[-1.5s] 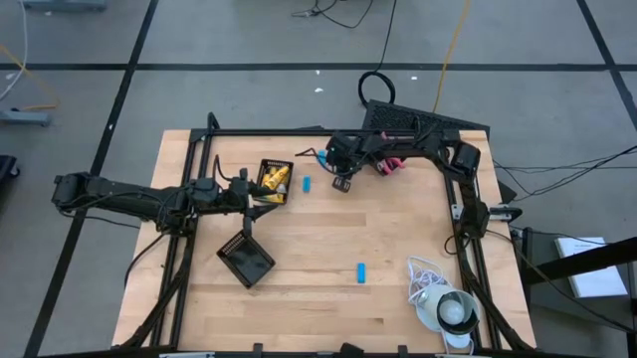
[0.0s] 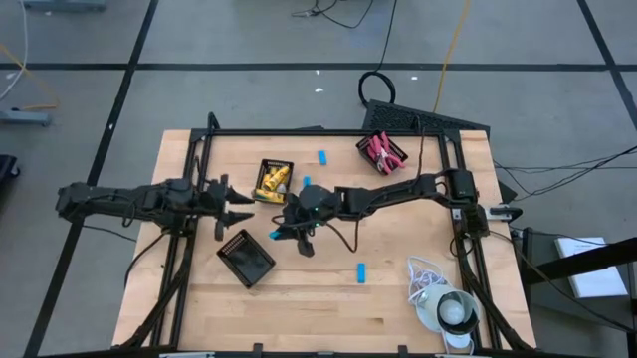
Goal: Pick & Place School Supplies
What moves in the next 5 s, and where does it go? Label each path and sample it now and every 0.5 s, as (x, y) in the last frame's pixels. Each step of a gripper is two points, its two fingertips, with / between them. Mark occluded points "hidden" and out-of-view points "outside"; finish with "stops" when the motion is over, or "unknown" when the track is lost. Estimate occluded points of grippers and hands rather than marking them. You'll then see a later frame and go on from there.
blue eraser: (276, 235) (274, 228) (272, 222) (273, 220) (274, 220) (269, 219) (257, 231) (247, 250) stops
robot's left gripper: (256, 203)/(256, 215) (274, 219)/(272, 233) (274, 214)/(274, 228) (274, 217)/(274, 223) (274, 219)/(274, 220) (271, 218)/(271, 219) (254, 230)/(254, 230) (247, 251)/(247, 251) (250, 248)/(250, 253) (257, 214)/(261, 230) (279, 196)/(283, 211)
robot's right gripper: (275, 238)/(275, 236) (271, 225)/(270, 224) (269, 226)/(269, 224) (270, 225)/(270, 224) (271, 228)/(270, 221) (272, 230)/(271, 220) (286, 240)/(284, 225) (306, 234)/(304, 221) (318, 218)/(318, 205) (321, 186)/(325, 174) (321, 167)/(327, 158)

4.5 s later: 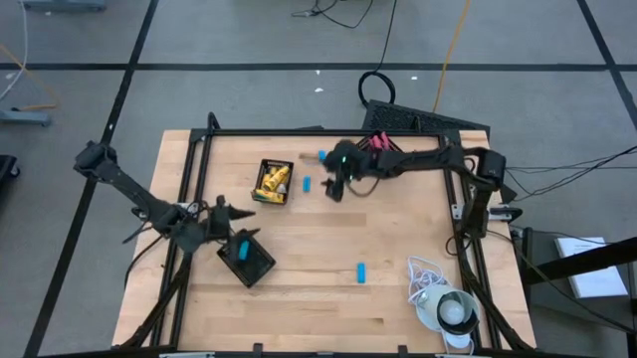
blue eraser: (322, 157) (322, 157) hidden hidden hidden hidden hidden (309, 169) (308, 179) (309, 173) (309, 173)
robot's left gripper: (257, 214)/(261, 230) (279, 196)/(283, 211) (287, 193)/(289, 209) (287, 195)/(289, 210) (288, 196)/(289, 211) (288, 197)/(289, 212) (287, 197)/(288, 212) (287, 198)/(287, 214) (269, 200)/(269, 216) stops
robot's right gripper: (321, 186)/(325, 174) (321, 167)/(327, 158) (321, 164)/(327, 155) (319, 161)/(325, 153) (318, 162)/(325, 154) (327, 167)/(332, 159) (333, 163)/(334, 161) (323, 158)/(323, 158) (318, 175)/(318, 175) (327, 176)/(327, 170) (326, 172)/(323, 159)

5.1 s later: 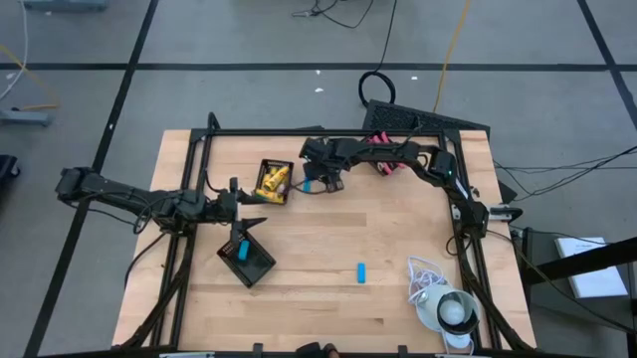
robot's left gripper: (267, 202)/(268, 218) (266, 199)/(268, 215) (291, 191)/(293, 205) (310, 173)/(316, 184) (311, 167)/(319, 177) (305, 170)/(313, 179) (307, 172)/(313, 178) (311, 175)/(312, 176) (301, 177)/(302, 178) (268, 222)/(269, 223) (253, 256)/(253, 257)
robot's right gripper: (326, 173)/(323, 160) (314, 178)/(311, 166) (304, 176)/(301, 161) (344, 196)/(343, 181) (353, 204)/(351, 188) (354, 205)/(351, 189) (353, 204)/(351, 188) (353, 204)/(351, 188) (353, 204)/(351, 189) (354, 212)/(351, 197) (353, 214)/(351, 198)

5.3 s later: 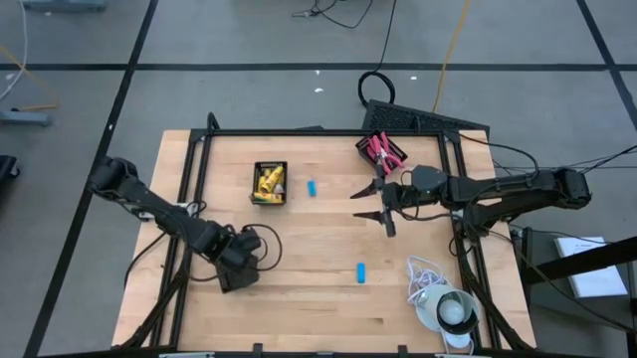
robot's left gripper: (249, 258)/(250, 259) (236, 258)/(237, 259) (252, 262)/(255, 271) (278, 220)/(285, 233) (304, 187)/(312, 194) (308, 182)/(317, 191) (305, 184)/(316, 191) (309, 182)/(319, 188) (311, 185)/(319, 190) stops
robot's right gripper: (353, 213)/(351, 198) (352, 211)/(351, 195) (352, 211)/(351, 195) (353, 211)/(351, 196) (353, 209)/(352, 193) (354, 209)/(353, 194) (356, 208)/(355, 193) (356, 208)/(355, 193) (365, 203)/(364, 186) (366, 204)/(365, 188) (366, 210)/(365, 193)

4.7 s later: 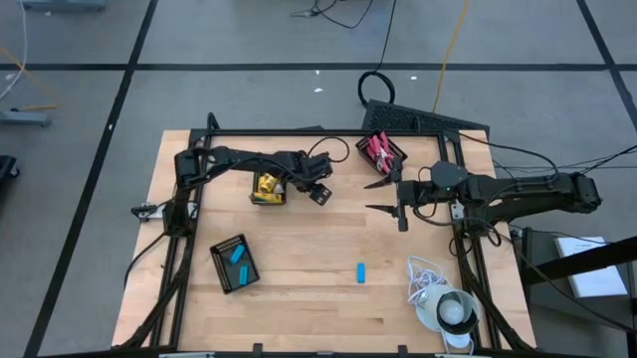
robot's left gripper: (307, 183)/(317, 192) (309, 186)/(319, 193) (311, 190)/(313, 191) (309, 188)/(311, 190) (288, 210)/(288, 210) (264, 238)/(264, 238) (286, 234)/(287, 237) (285, 232)/(287, 237) (291, 232)/(292, 237) stops
robot's right gripper: (366, 205)/(365, 188) (366, 209)/(365, 192) (366, 209)/(365, 192) (366, 209)/(365, 192) (367, 211)/(365, 194) (362, 222)/(360, 207) (335, 244)/(332, 230) (329, 235)/(327, 221) (328, 235)/(327, 222) (328, 234)/(327, 231) (321, 235)/(320, 233)

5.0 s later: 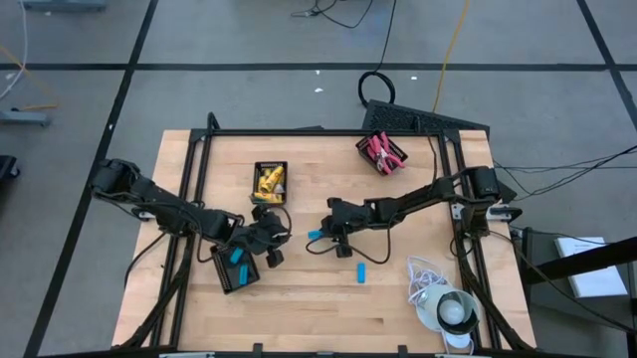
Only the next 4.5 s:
blue eraser: (317, 234) (297, 235) (285, 243) (279, 250) (265, 279) (266, 281) (267, 282) (266, 285) hidden hidden
robot's left gripper: (290, 230)/(292, 235) (273, 238)/(275, 243) (257, 248)/(259, 252) (246, 258)/(248, 263) (266, 250)/(267, 254) (264, 283)/(263, 288) (260, 285)/(258, 290) (265, 273)/(259, 285) (269, 277)/(260, 289) (271, 272)/(266, 280)
robot's right gripper: (321, 235)/(320, 233) (302, 235)/(302, 232) (287, 245)/(286, 243) (284, 252)/(283, 250) (283, 251)/(283, 251) (294, 250)/(294, 249) (313, 247)/(309, 232) (324, 246)/(320, 231) (329, 245)/(325, 230) (330, 244)/(326, 229)

